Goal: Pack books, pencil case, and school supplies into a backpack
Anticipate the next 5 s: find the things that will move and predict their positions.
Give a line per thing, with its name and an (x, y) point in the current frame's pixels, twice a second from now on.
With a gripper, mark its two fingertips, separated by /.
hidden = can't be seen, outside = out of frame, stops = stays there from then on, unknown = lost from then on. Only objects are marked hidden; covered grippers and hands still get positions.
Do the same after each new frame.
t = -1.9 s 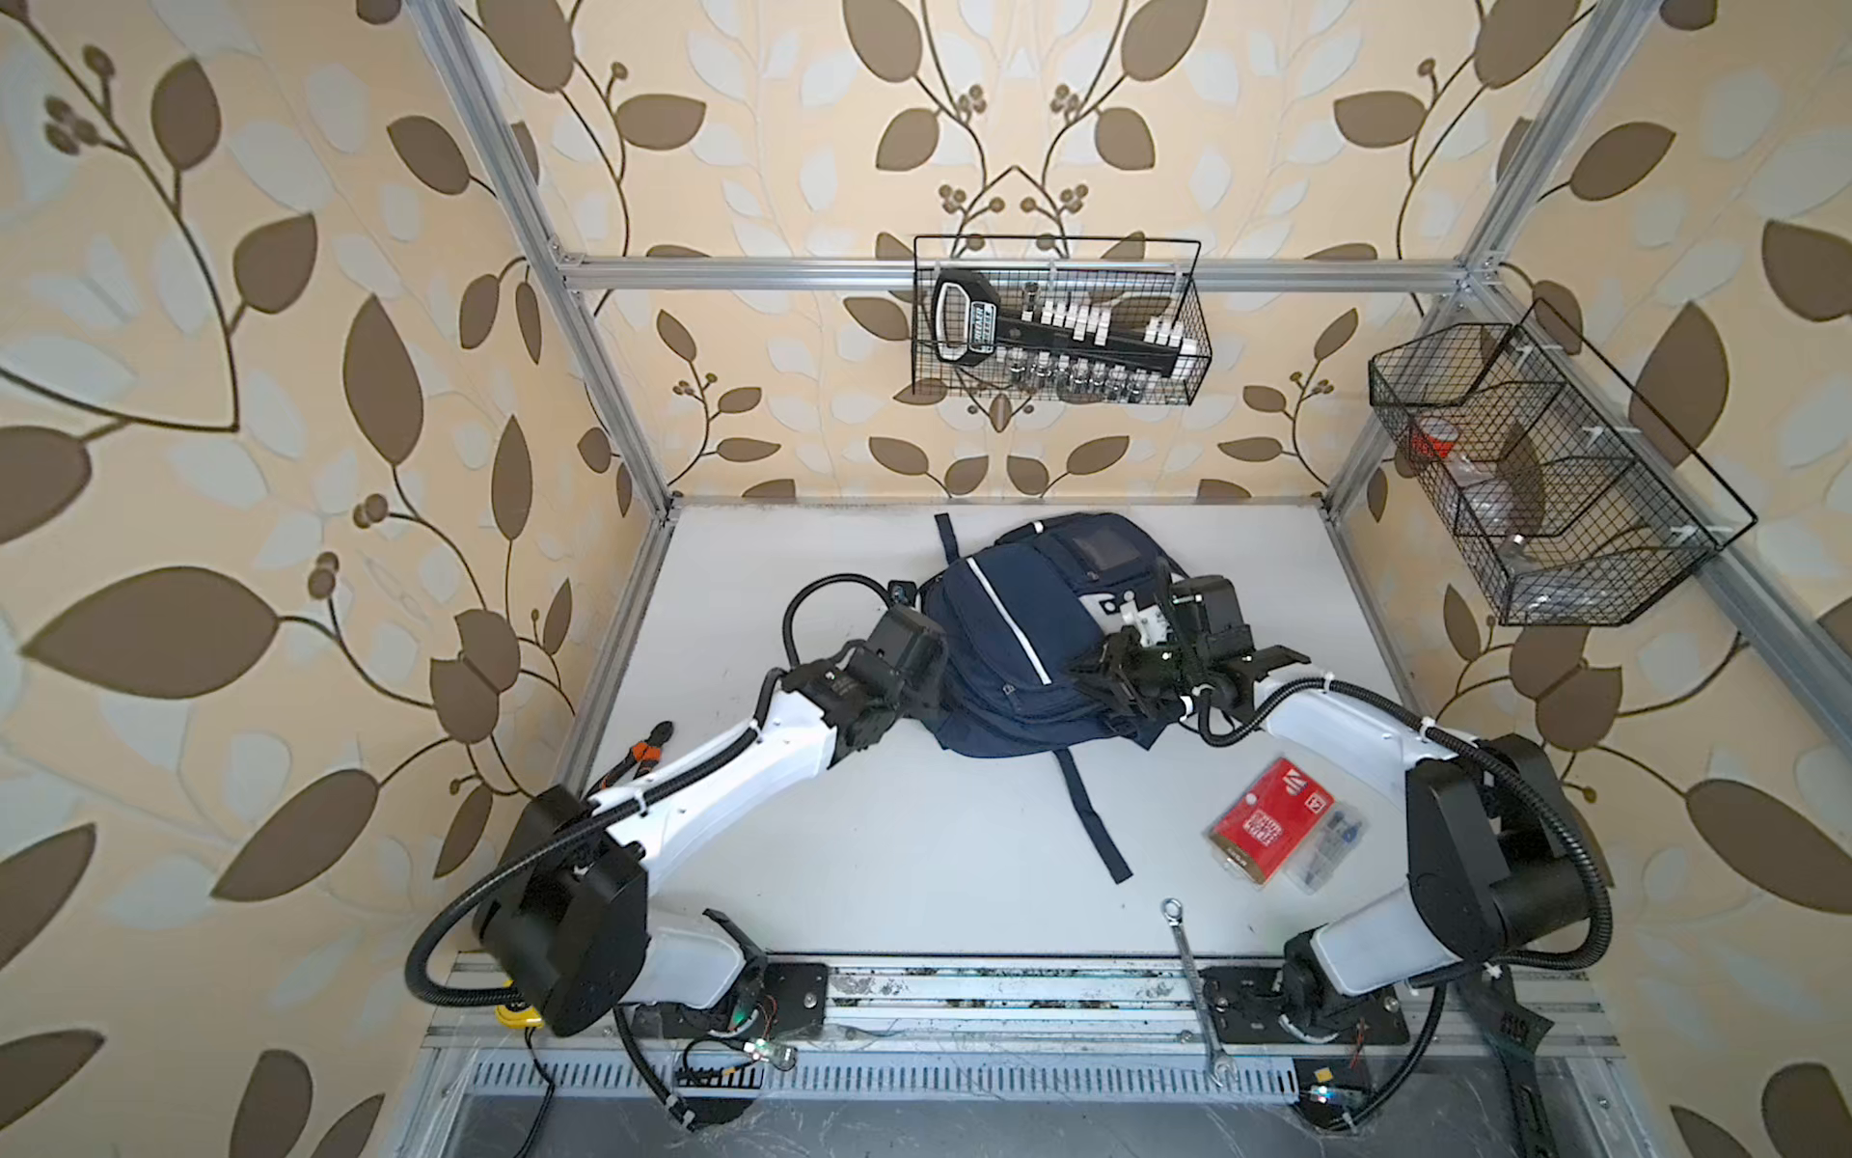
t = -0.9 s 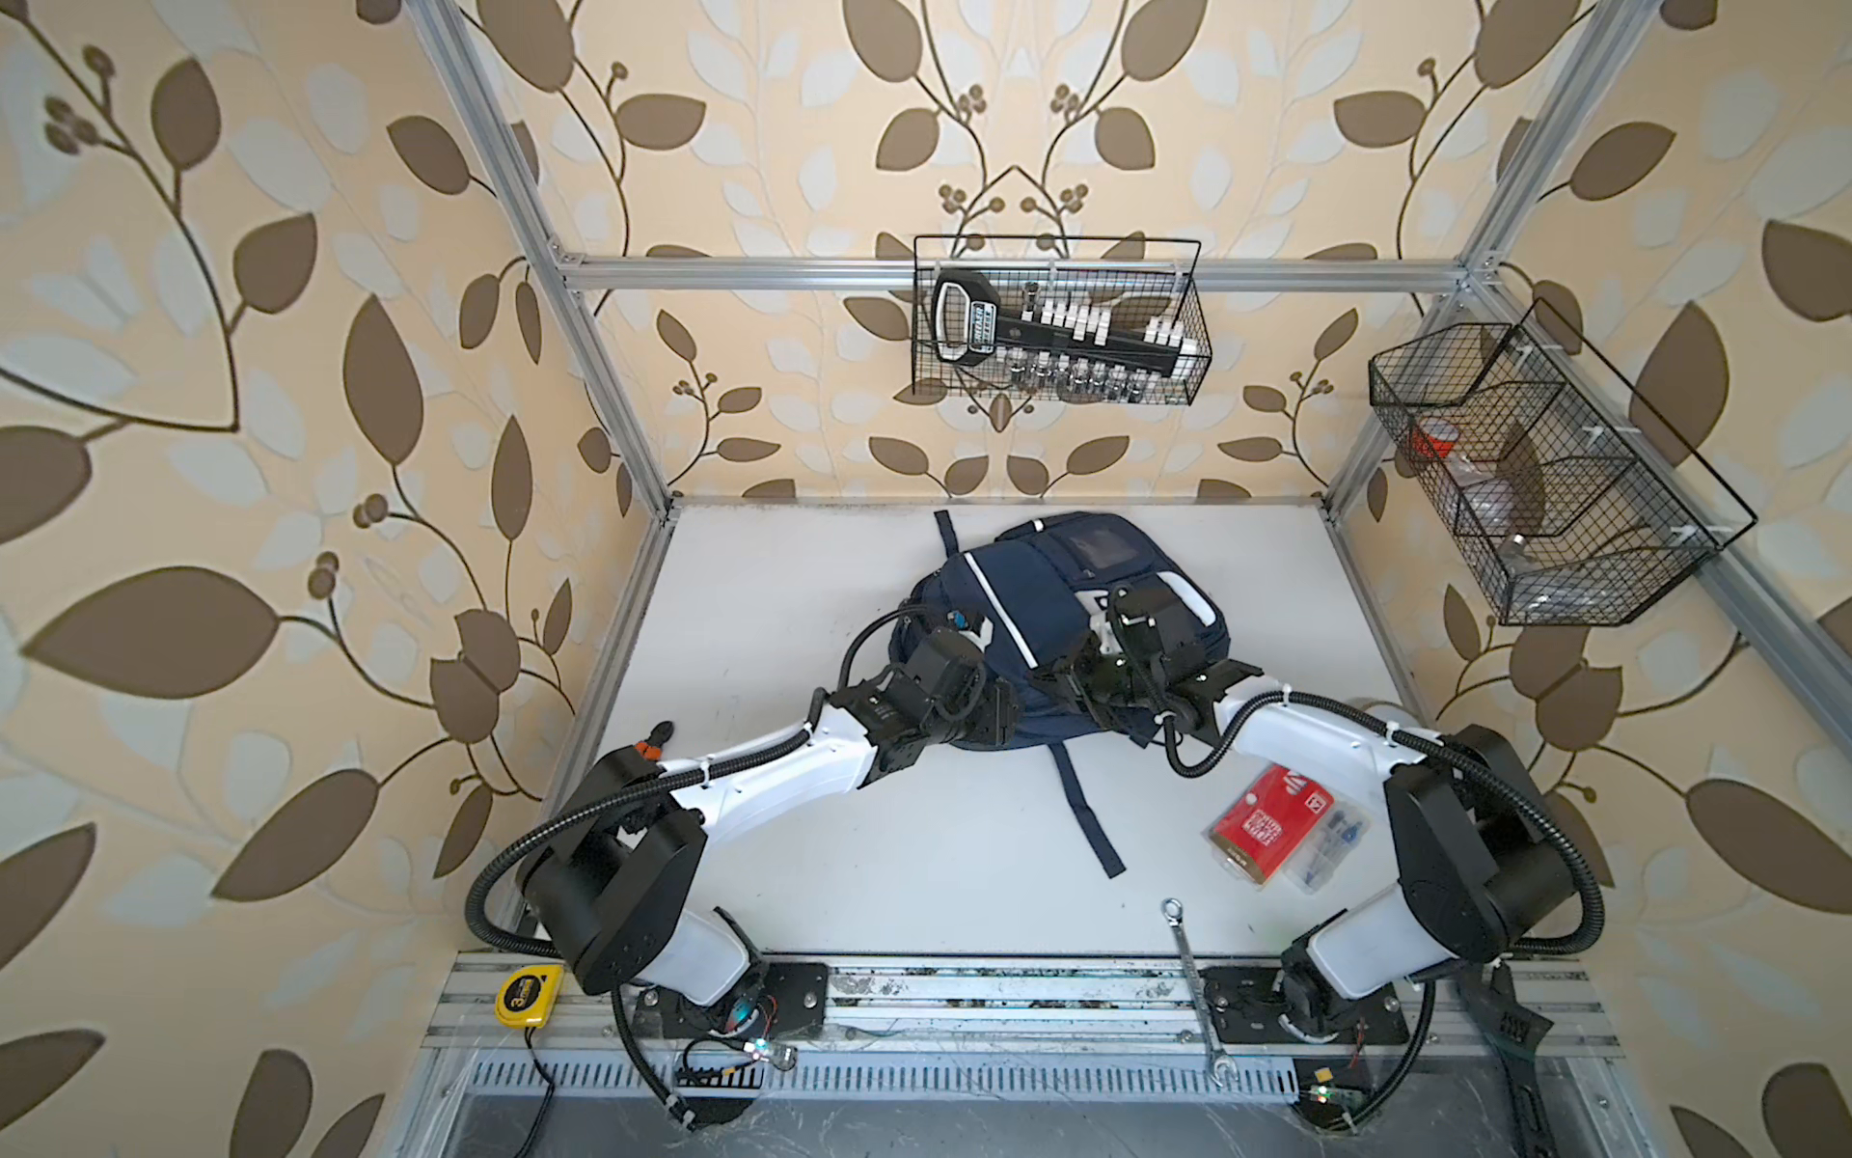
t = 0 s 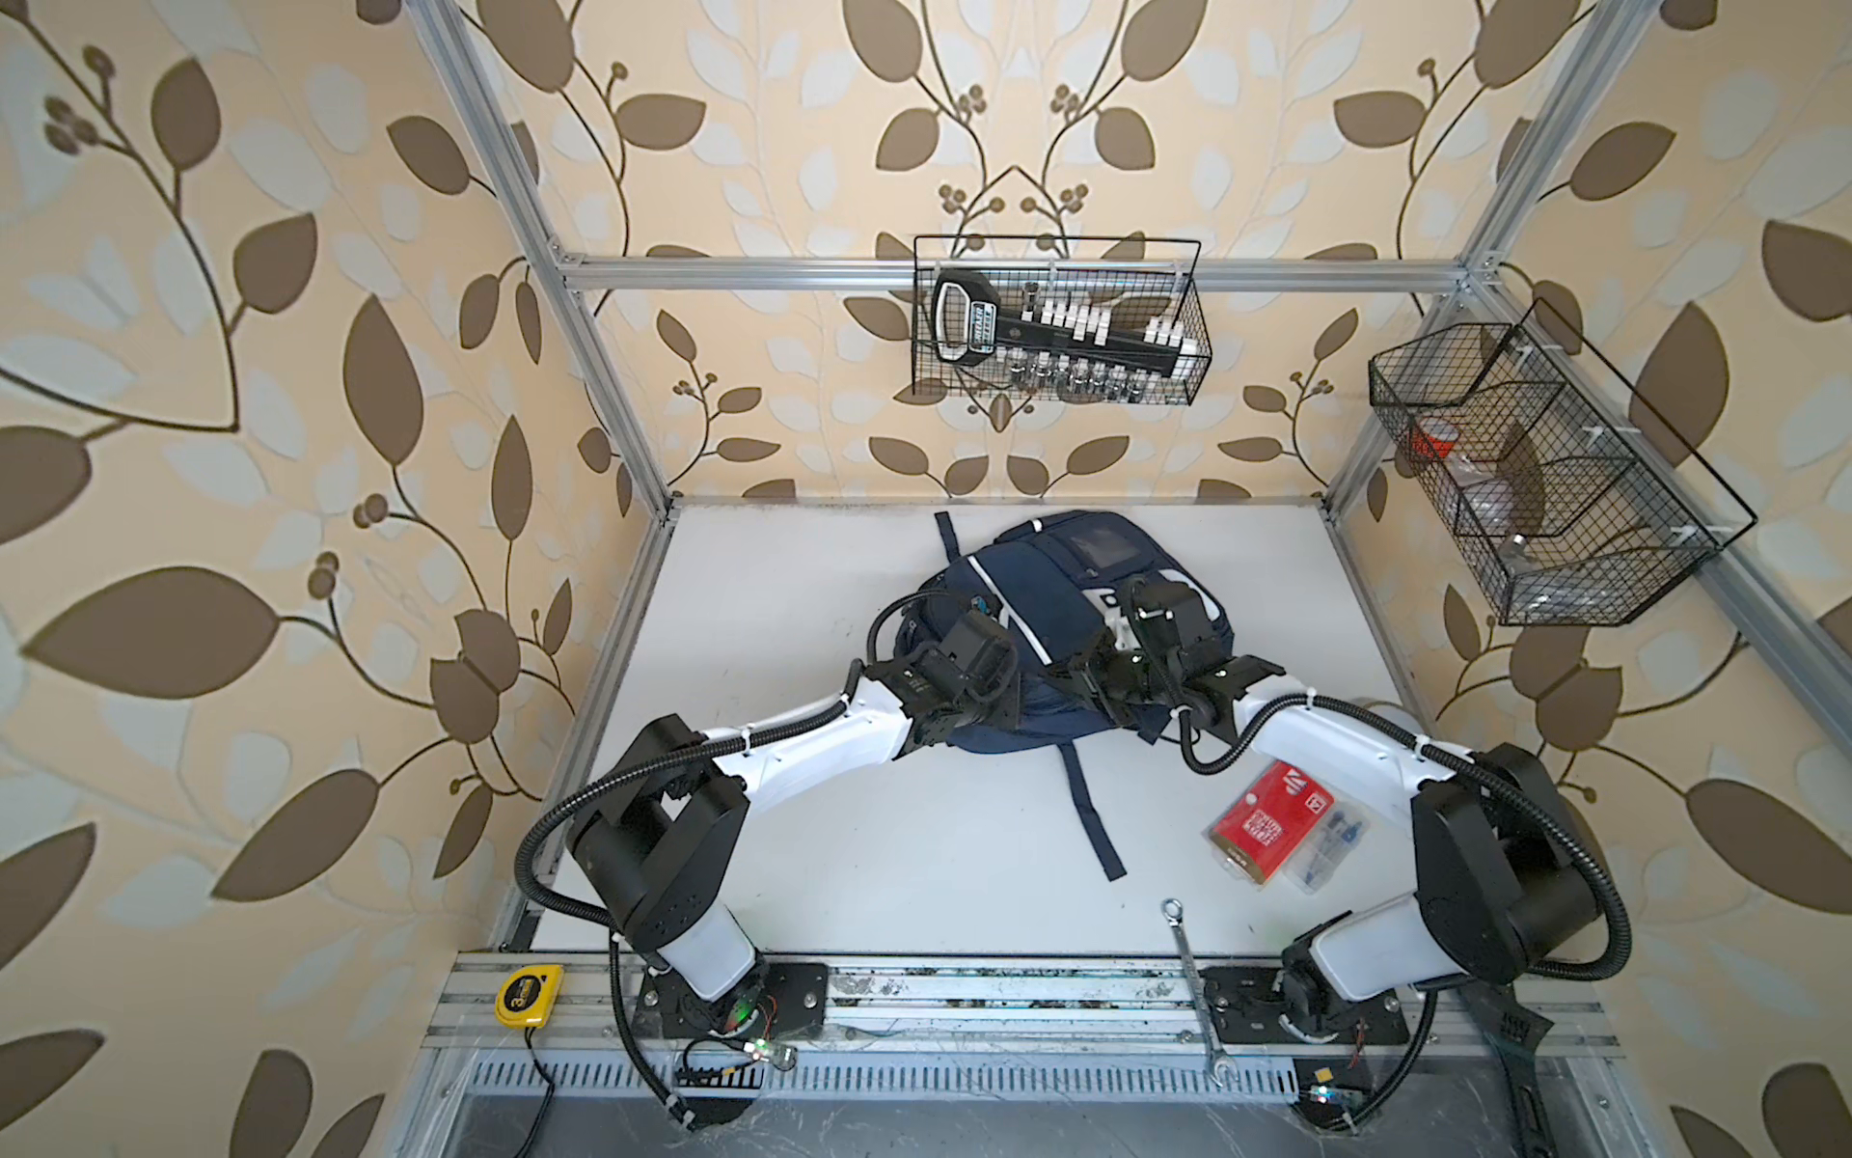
navy blue backpack: (1062, 631) (1027, 663) (1009, 651) stops
red flat packet: (1270, 819) (1270, 819) (1270, 819) (1270, 819) (1258, 815) (1198, 804) (1162, 809) stops
clear plastic pencil case: (1328, 848) (1328, 848) (1328, 848) (1328, 848) (1314, 837) (1249, 804) (1213, 804) (1219, 794) (1210, 768) (1147, 717) (1079, 672)
robot's left gripper: (1004, 690)/(1006, 690) (903, 666)/(906, 666) (899, 677)/(908, 676) (838, 690)/(879, 686) (921, 678)/(960, 686) (930, 684)/(967, 692) (933, 690)/(972, 699) (949, 674)/(1004, 693) (1004, 656)/(1044, 699) (1022, 648)/(1025, 649) (1042, 624)/(1045, 625)
robot's right gripper: (1046, 673)/(1047, 675) (1105, 674)/(1106, 676) (1109, 663)/(1110, 663) (1219, 637)/(1268, 669) (1293, 787)/(1343, 846) (1197, 745)/(1234, 775) (1172, 769)/(1233, 795) (1202, 790)/(1230, 805) (1211, 749)/(1239, 764) (1180, 734)/(1208, 748) (1058, 648)/(1081, 661)

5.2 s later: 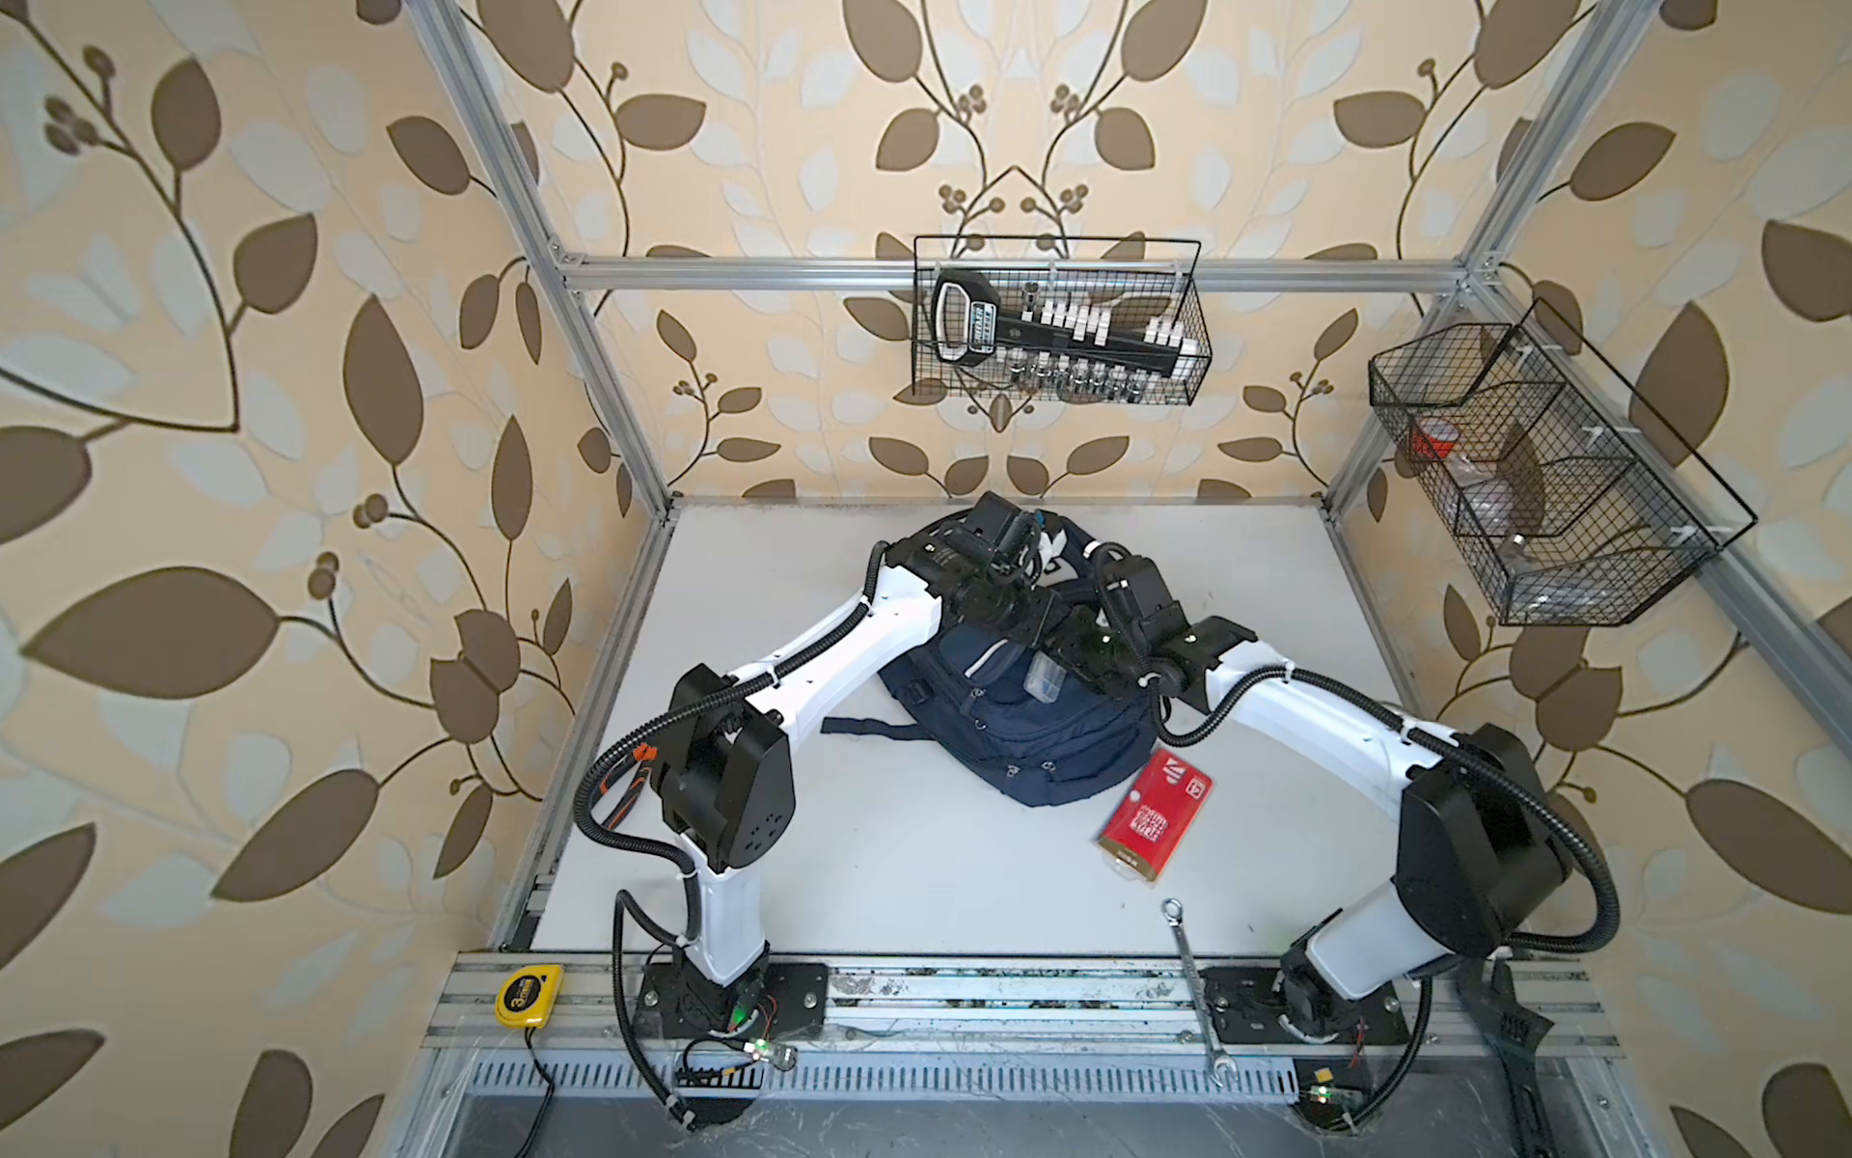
red flat packet: (1155, 813) (1155, 813) (1155, 813) (1152, 813) (1146, 807) (1140, 800) (1137, 796) (1138, 797) (1135, 786) (1111, 720) (1081, 682)
clear plastic pencil case: (1053, 660) (1033, 643) (1010, 643) stops
robot's left gripper: (1050, 626)/(1052, 627) (1034, 621)/(1037, 622) (1000, 620)/(1002, 621) stops
robot's right gripper: (1041, 644)/(1062, 660) (1068, 621)/(1117, 657) (1139, 797)/(1197, 825) (1135, 791)/(1154, 800) (1117, 793)/(1137, 803) (1119, 789)/(1126, 792) (1138, 784)/(1139, 784) (1155, 739)/(1181, 754) (1146, 740)/(1147, 740) (1174, 652)/(1175, 653) (1067, 617)/(1068, 617)

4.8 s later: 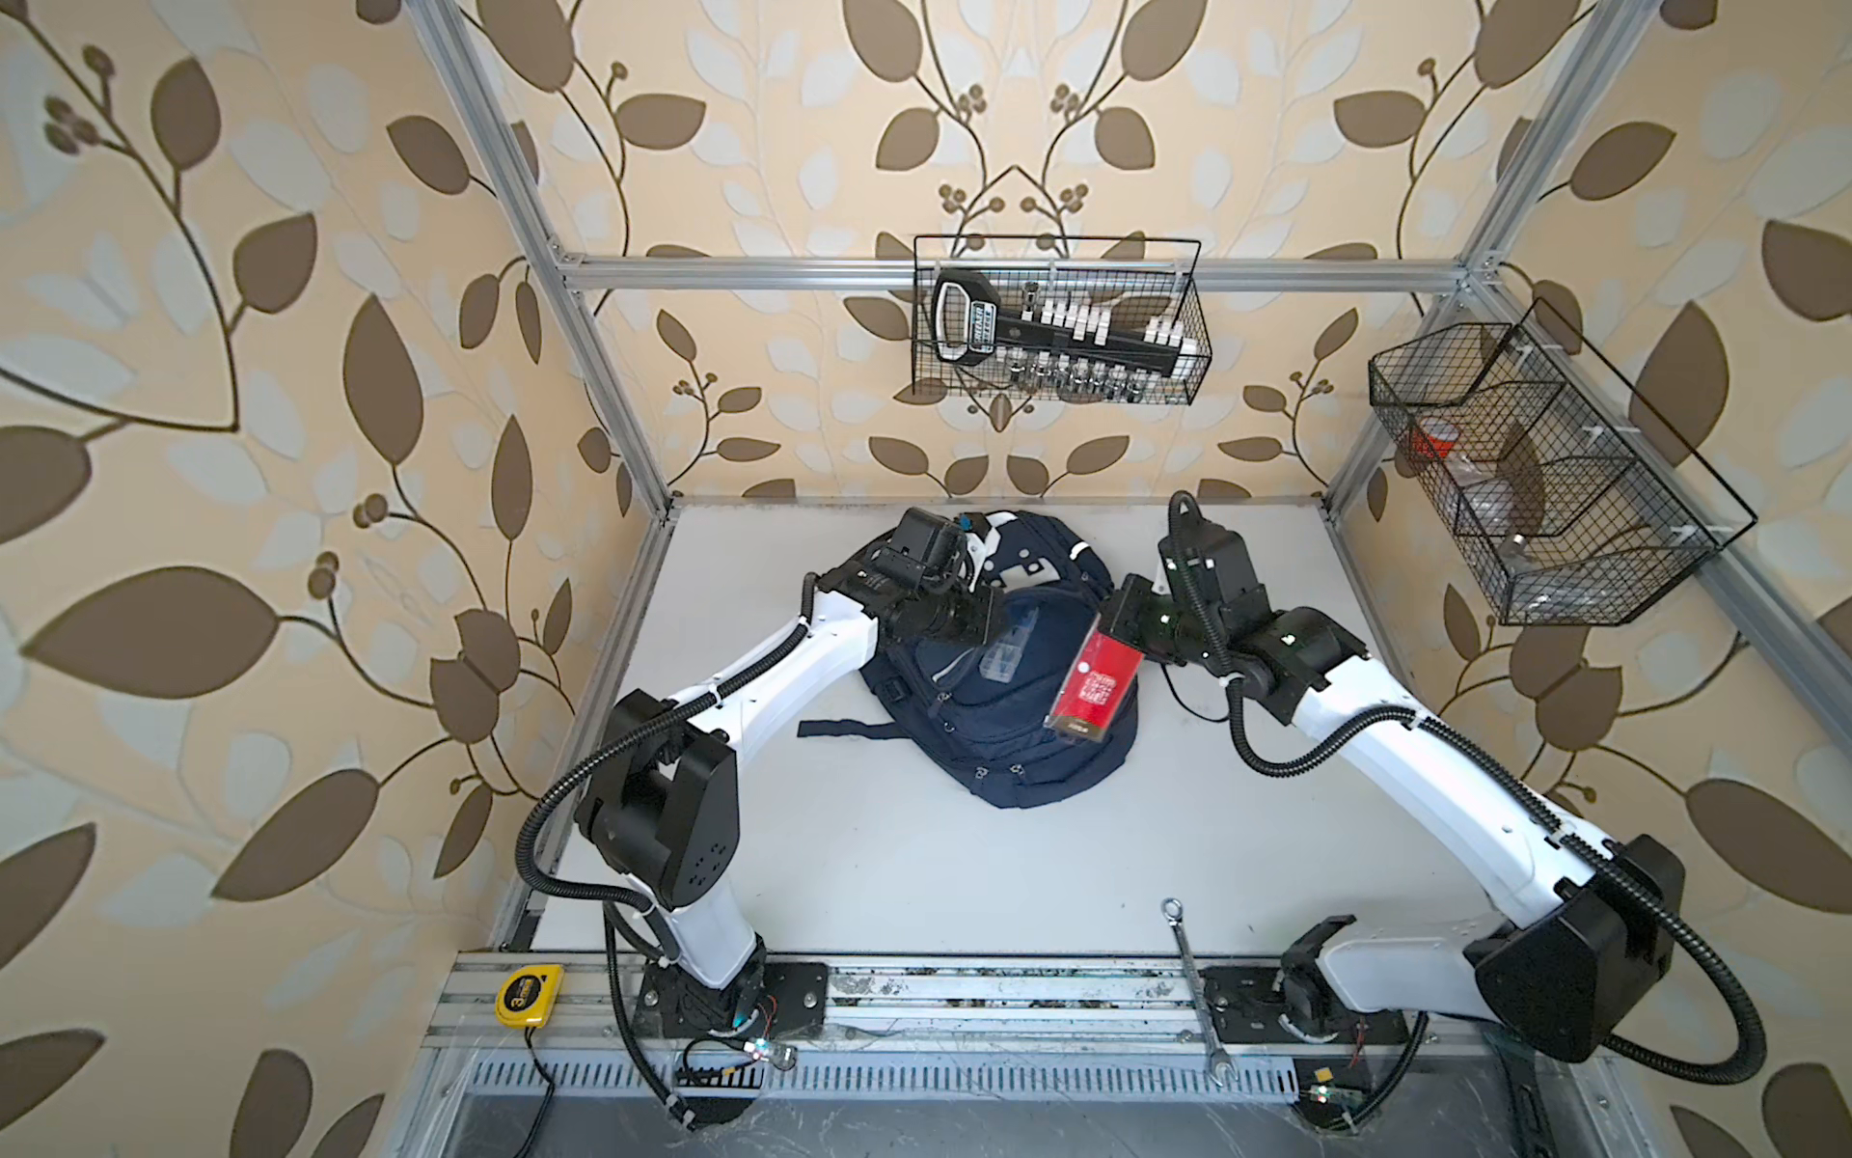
red flat packet: (1097, 680) (1058, 685) (1030, 691) (1022, 692) (1038, 675) hidden hidden hidden hidden hidden hidden
robot's left gripper: (1002, 621)/(1004, 621) (1011, 614)/(1014, 614) (1011, 618)/(1013, 618) (1011, 625)/(1013, 625) (1011, 623)/(1014, 623) (1039, 634)/(1042, 635) (1008, 626)/(1045, 626) (888, 694)/(923, 679) (902, 697)/(929, 685) (915, 696)/(928, 690) (950, 721)/(981, 702)
robot's right gripper: (1104, 607)/(1105, 608) (1028, 622)/(1029, 622) (1032, 602)/(1073, 614) (1031, 738)/(1055, 742) (1050, 701)/(1051, 702) (1020, 655)/(1021, 657) (1049, 659)/(1076, 679) (964, 755)/(997, 756) (967, 745)/(995, 748) (998, 753)/(1001, 753) (1019, 748)/(1021, 748)

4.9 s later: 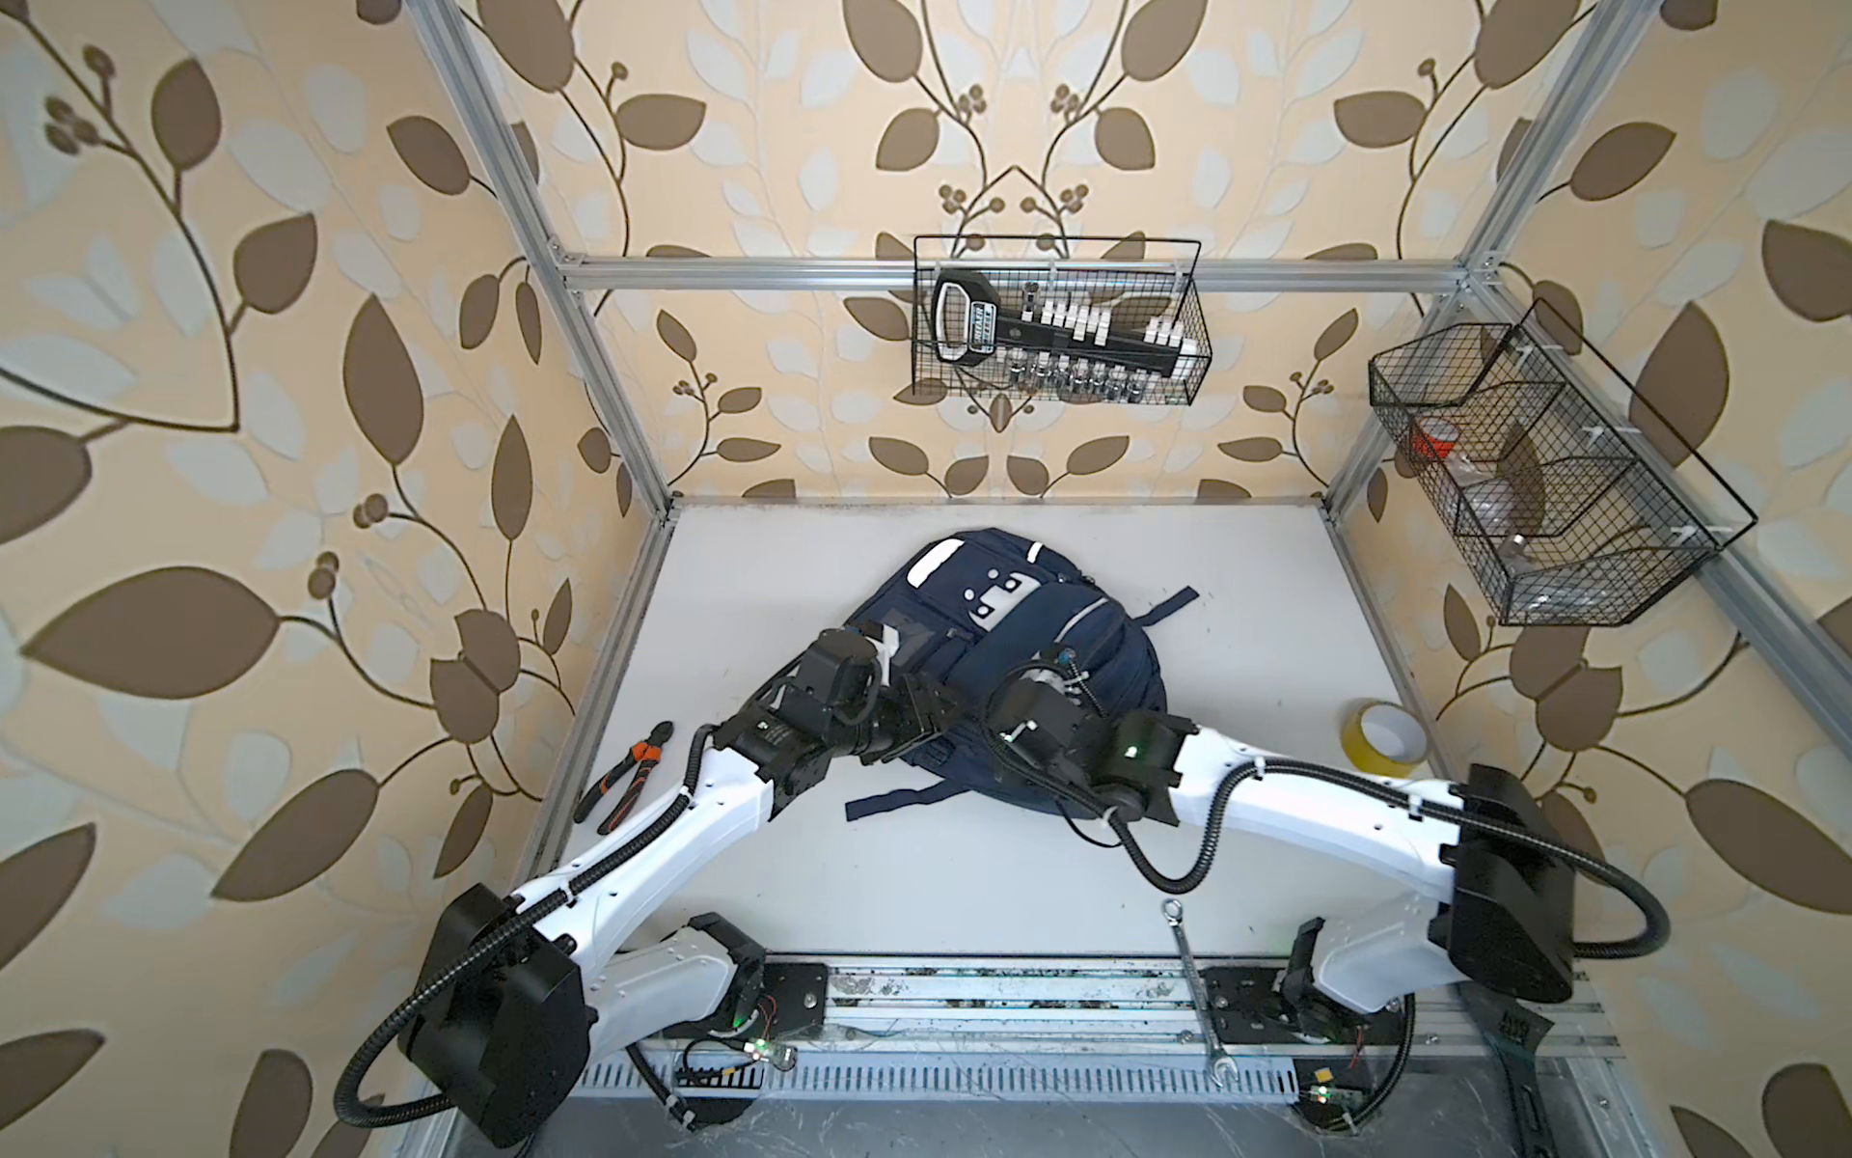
robot's left gripper: (932, 722)/(964, 704) (994, 739)/(1017, 719) (1013, 720)/(1016, 717) (956, 708)/(959, 706) (865, 663)/(891, 635) (962, 700)/(989, 676) (1002, 700)/(1036, 668) (984, 734)/(1020, 701) (1010, 707)/(1012, 706) (1011, 695)/(1013, 693) (1007, 706)/(1043, 677)
robot's right gripper: (1013, 744)/(1015, 744) (1011, 758)/(1014, 757) (1036, 756)/(1038, 756) (1115, 684)/(1117, 684) (1066, 709)/(1068, 709) (1061, 717)/(1063, 717) (1059, 723)/(1060, 722) (1049, 728)/(1051, 728) (1062, 734)/(1064, 734) (1106, 693)/(1108, 693) (1112, 665)/(1148, 664)

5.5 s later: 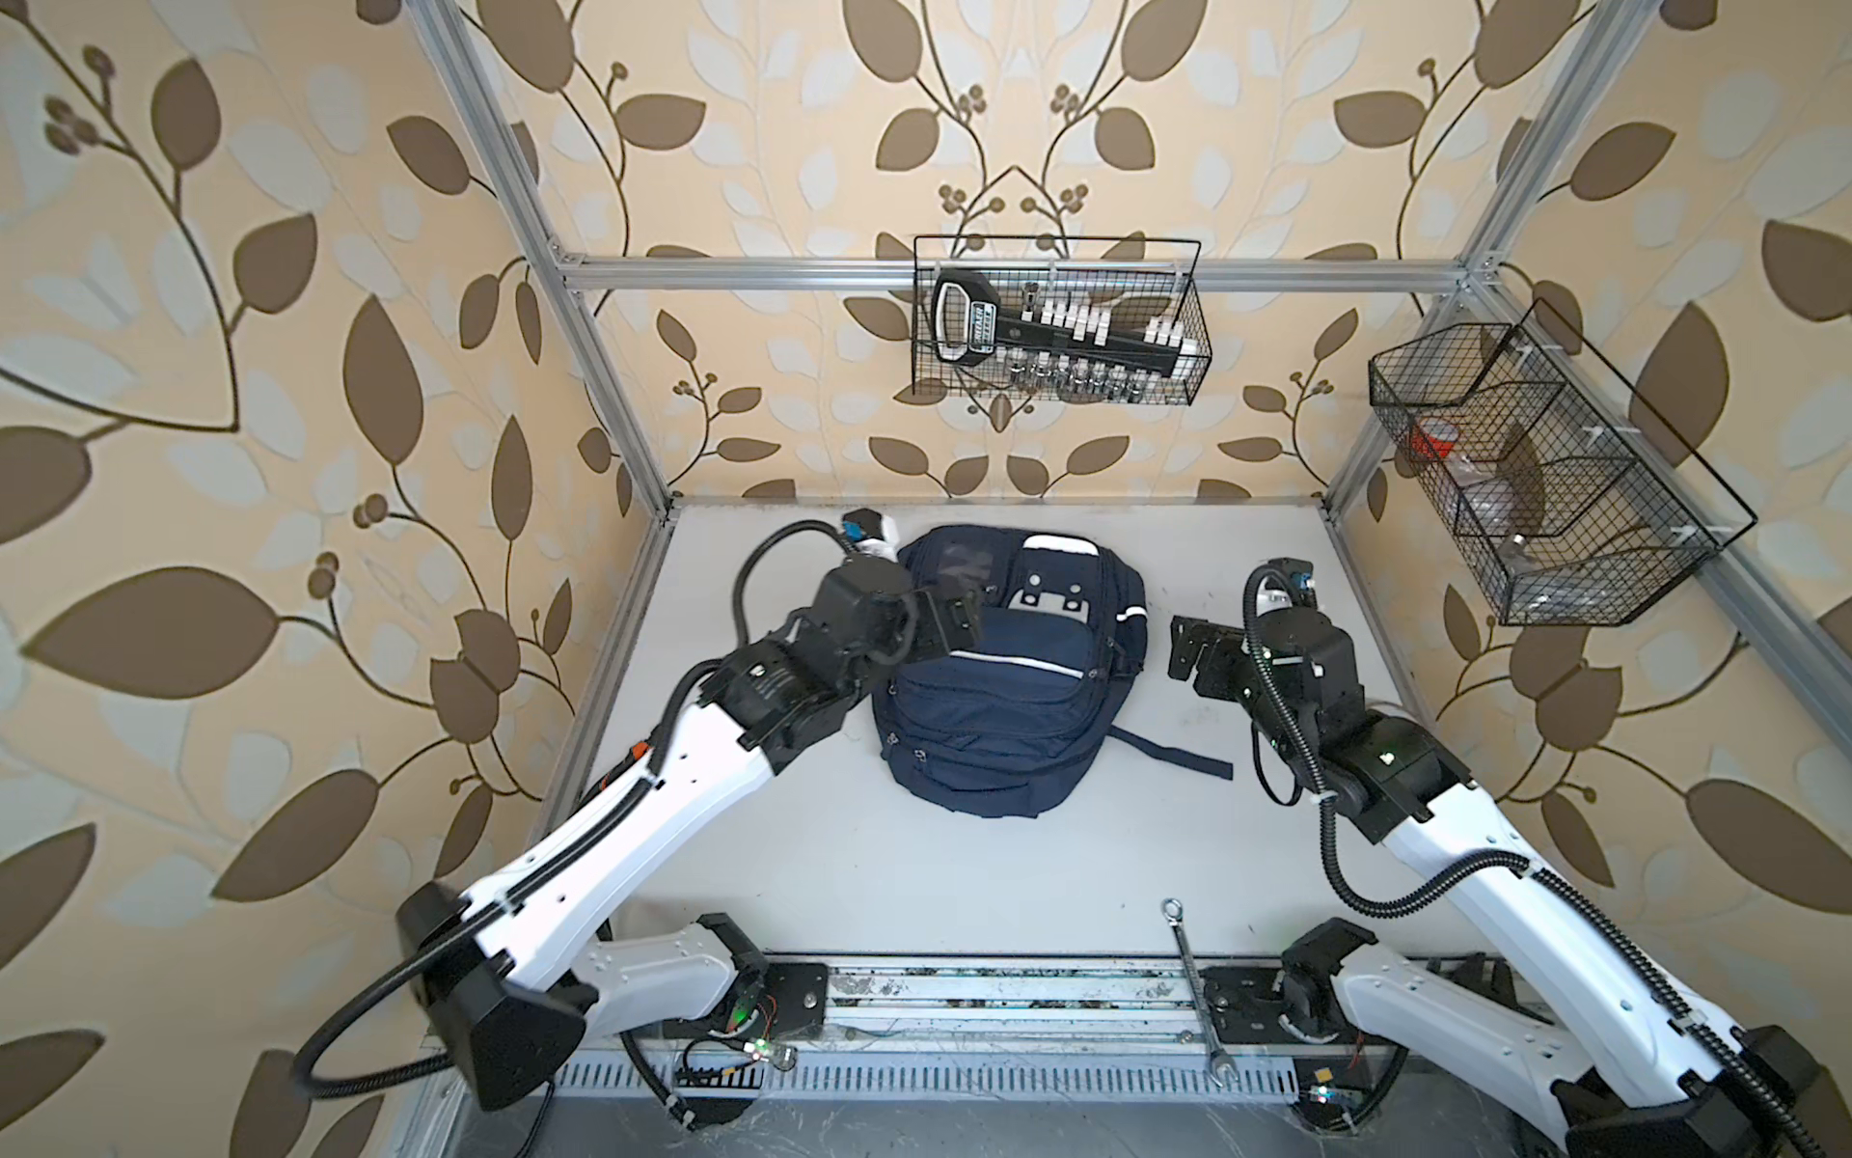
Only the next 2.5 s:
robot's left gripper: (901, 609)/(977, 592) (739, 715)/(816, 709) (724, 690)/(794, 678) stops
robot's right gripper: (1175, 623)/(1252, 636) (1246, 682)/(1326, 706) (1263, 672)/(1338, 700) (1217, 657)/(1287, 666) stops

